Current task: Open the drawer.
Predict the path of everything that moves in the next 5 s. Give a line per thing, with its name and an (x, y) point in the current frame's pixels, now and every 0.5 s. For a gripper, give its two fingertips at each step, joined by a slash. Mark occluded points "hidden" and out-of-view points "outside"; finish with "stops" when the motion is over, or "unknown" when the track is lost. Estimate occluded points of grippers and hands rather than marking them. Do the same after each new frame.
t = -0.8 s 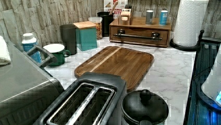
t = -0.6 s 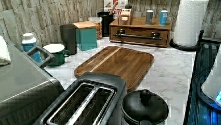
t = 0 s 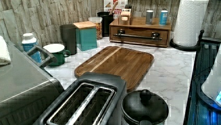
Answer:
black robot gripper: outside (96, 9)/(107, 6) (106, 16)/(115, 11) (115, 22)/(122, 17) (121, 25)/(126, 19) (125, 27)/(130, 21) (128, 31)/(133, 25) (128, 37)/(133, 31) (129, 44)/(133, 37) (132, 47)/(135, 40) (133, 47)/(136, 40)

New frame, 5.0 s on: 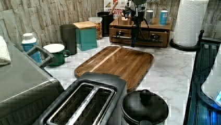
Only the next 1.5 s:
wooden drawer with metal handle: (139, 37) (138, 39) (137, 41) (136, 43)
black robot gripper: (133, 47)/(136, 40) (132, 51)/(135, 43) (128, 54)/(132, 46) (125, 59)/(130, 50)

